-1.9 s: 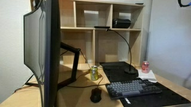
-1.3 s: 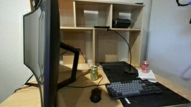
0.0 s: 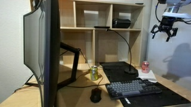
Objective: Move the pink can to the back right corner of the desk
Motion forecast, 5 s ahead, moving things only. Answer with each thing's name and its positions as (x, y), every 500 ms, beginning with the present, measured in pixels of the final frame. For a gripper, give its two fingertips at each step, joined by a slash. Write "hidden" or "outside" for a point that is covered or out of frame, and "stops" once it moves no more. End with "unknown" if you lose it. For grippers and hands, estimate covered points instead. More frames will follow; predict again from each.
gripper: (166, 42)/(154, 39) (162, 46)/(150, 43) (157, 56)/(148, 52) (154, 58)/(146, 55) (151, 62)/(145, 59) (151, 62)/(145, 59) (149, 65)/(143, 61) stops

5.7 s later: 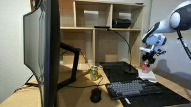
pink soda can: (145, 67) (148, 62) (151, 59) (156, 60) (164, 67) (176, 78) (184, 82) (182, 83) (181, 81) stops
gripper: (148, 67)/(143, 64) (149, 64)/(144, 62) (156, 58)/(149, 56) (161, 59)/(154, 57) (164, 64)/(156, 62) (181, 76)/(172, 74) (187, 80)/(182, 79) (186, 80)/(180, 79) (183, 77)/(178, 77) stops

